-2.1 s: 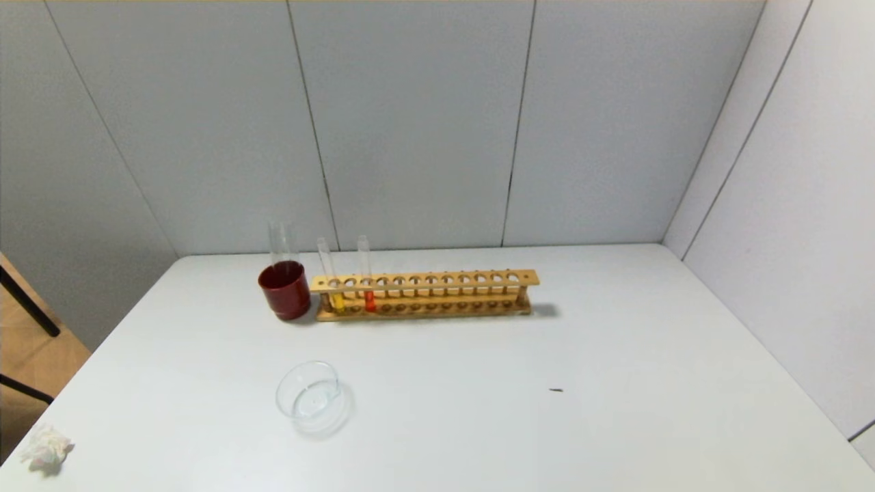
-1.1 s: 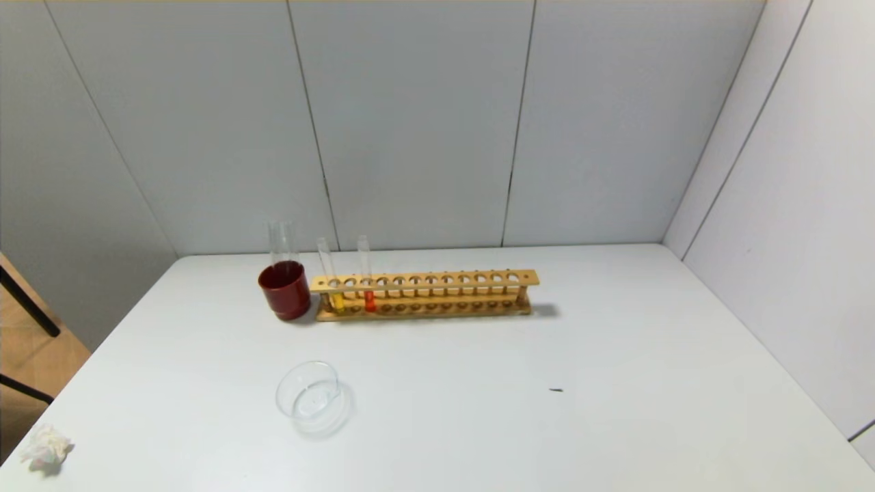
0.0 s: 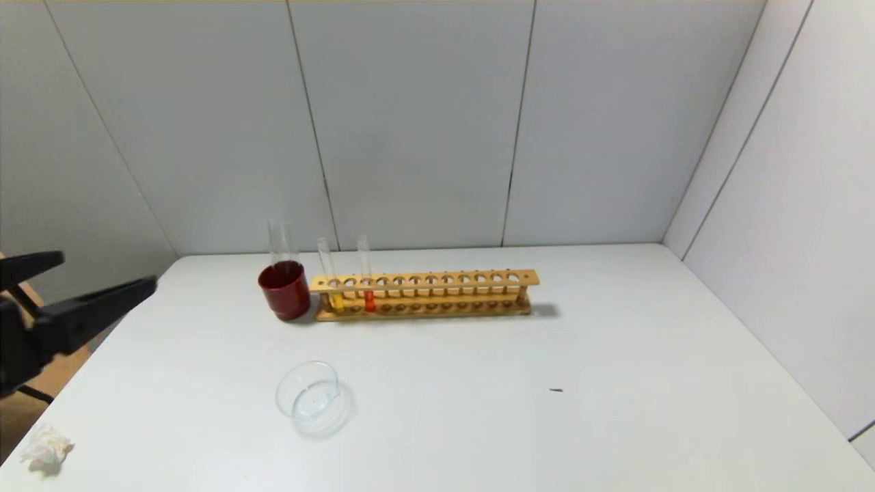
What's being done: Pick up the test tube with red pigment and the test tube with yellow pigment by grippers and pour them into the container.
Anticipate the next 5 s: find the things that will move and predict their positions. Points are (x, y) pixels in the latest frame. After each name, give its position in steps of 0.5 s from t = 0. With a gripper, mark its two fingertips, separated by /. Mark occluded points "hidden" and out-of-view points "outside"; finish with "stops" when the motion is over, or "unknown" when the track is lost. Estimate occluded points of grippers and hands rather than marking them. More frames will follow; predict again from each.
test tube with yellow pigment: (331, 275) (331, 275) (331, 275) (331, 275) (330, 275) (329, 273) (320, 246) (289, 237) (239, 273) (218, 291) (246, 297)
robot's left gripper: (62, 255)/(149, 273) (233, 231)/(292, 244) (283, 251)/(332, 261) (298, 252)/(345, 261) (314, 256)/(350, 263) (330, 259)/(337, 261) (325, 239)/(332, 241) (293, 176)/(302, 177) (232, 236)/(240, 242) (230, 281)/(235, 290) (250, 283)/(253, 293)

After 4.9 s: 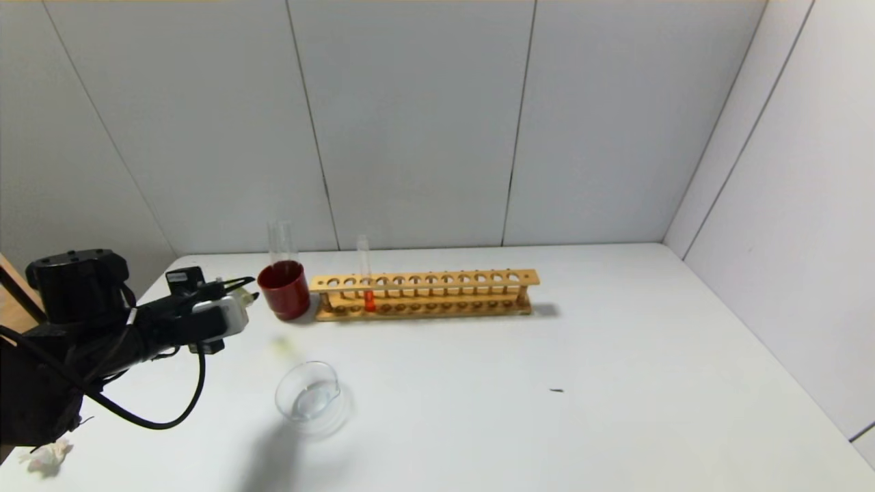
test tube with yellow pigment: (243, 295) (266, 305) (273, 304) (276, 307) (281, 308) (287, 304) (293, 300) (293, 297) (291, 292) (287, 290) (281, 294)
robot's left gripper: (249, 280)/(252, 290) (277, 297)/(278, 307) (284, 296)/(284, 305) (289, 301)/(288, 309) (295, 305)/(293, 313) (303, 304)/(300, 311) (306, 296)/(303, 303) (305, 294)/(302, 301) (303, 283)/(300, 289) (300, 285)/(297, 291) (292, 290)/(290, 297)

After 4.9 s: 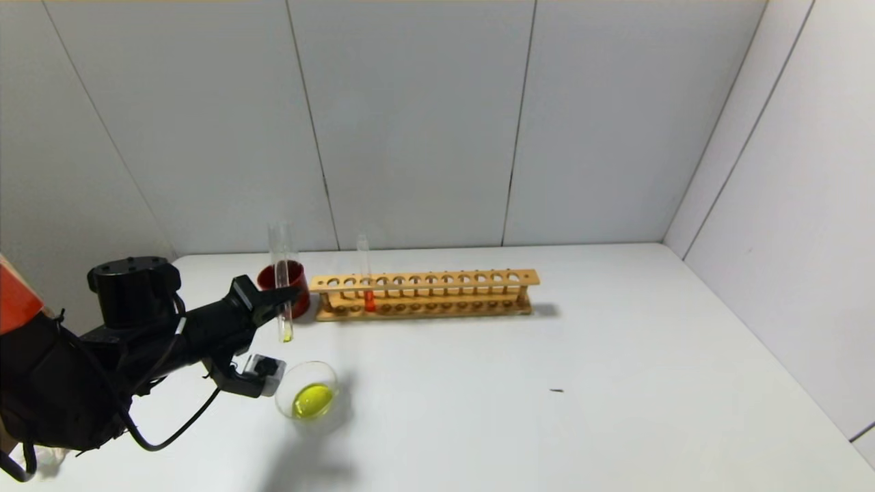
test tube with yellow pigment: (284, 297) (261, 276) (249, 253) (237, 230) (252, 239) (259, 251) (263, 260) (267, 268) stops
robot's left gripper: (296, 290)/(293, 296) (250, 261)/(254, 270) (259, 215)/(268, 221) (231, 212)/(241, 212) (244, 225)/(252, 223) (250, 235)/(258, 233) (256, 248)/(264, 246) (248, 255)/(280, 248) (237, 236)/(289, 226) (250, 226)/(309, 226) (276, 248)/(335, 253)

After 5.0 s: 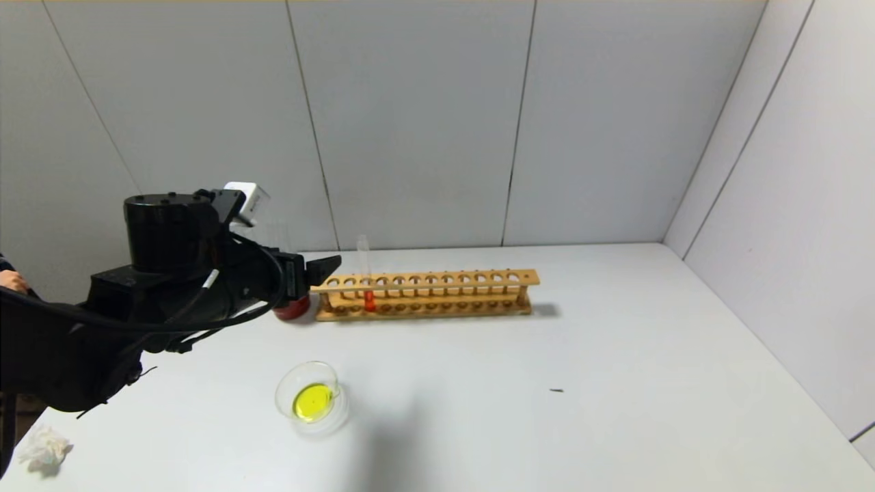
test tube with red pigment: (366, 273) (366, 273) (366, 273) (366, 273) (365, 269) (364, 263) (353, 223) (317, 239) (278, 254) (258, 273) (251, 296)
robot's left gripper: (276, 248)/(335, 253) (320, 249)/(374, 262) (342, 259)/(392, 271) (347, 260)/(392, 270) (363, 263)/(375, 265) (364, 252)/(372, 254) (355, 212)/(364, 214) (328, 229)/(337, 233) (278, 241)/(284, 249) (268, 260)/(270, 270) (256, 302)/(255, 313)

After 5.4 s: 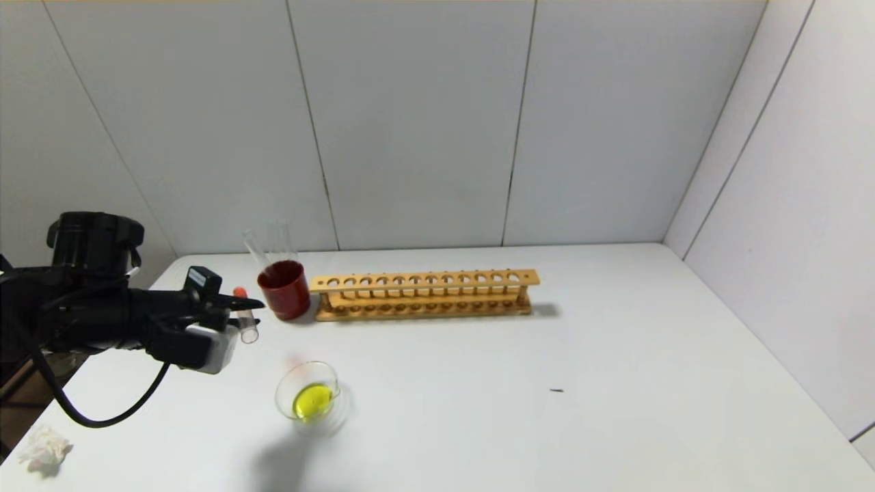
test tube with red pigment: (245, 314) (246, 326) (253, 324) (267, 318) (279, 315) (284, 315) (284, 313) (284, 312) (283, 311) (284, 306) (287, 299)
robot's left gripper: (257, 304)/(254, 314) (257, 317)/(253, 326) (266, 316)/(260, 324) (278, 311)/(272, 318) (293, 309)/(287, 316) (295, 312)/(289, 318) (296, 310)/(290, 316) (296, 307)/(289, 313) (294, 308)/(287, 313) (296, 302)/(289, 307) (299, 296)/(292, 300)

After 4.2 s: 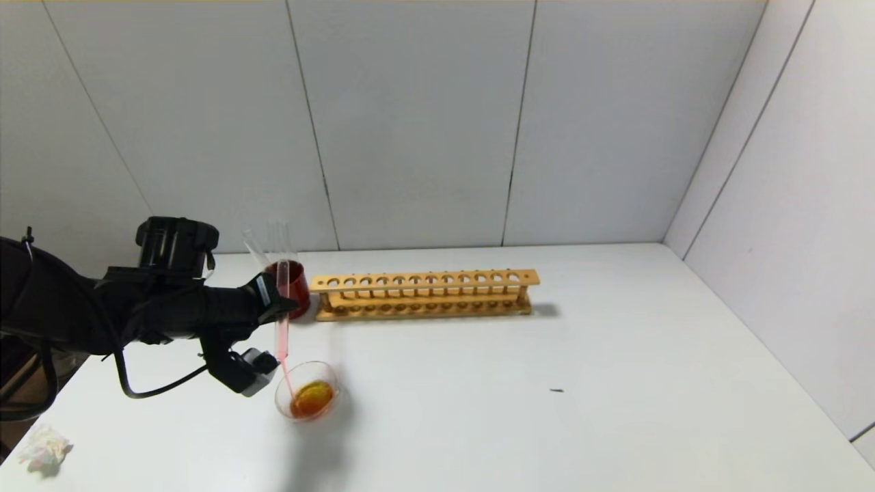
test tube with red pigment: (283, 310) (285, 303) (287, 297) (283, 294) (280, 291) (279, 296) (278, 263) (278, 211) (282, 208) (280, 214) (275, 224)
robot's left gripper: (294, 305)/(287, 310) (297, 302)/(291, 307) (299, 289)/(292, 293) (294, 289)/(288, 293) (293, 286)/(286, 290) (290, 295)/(286, 303) (276, 270)/(280, 281) (285, 192)/(294, 196) (289, 194)/(297, 194) (283, 204)/(291, 204) (275, 215)/(282, 215)

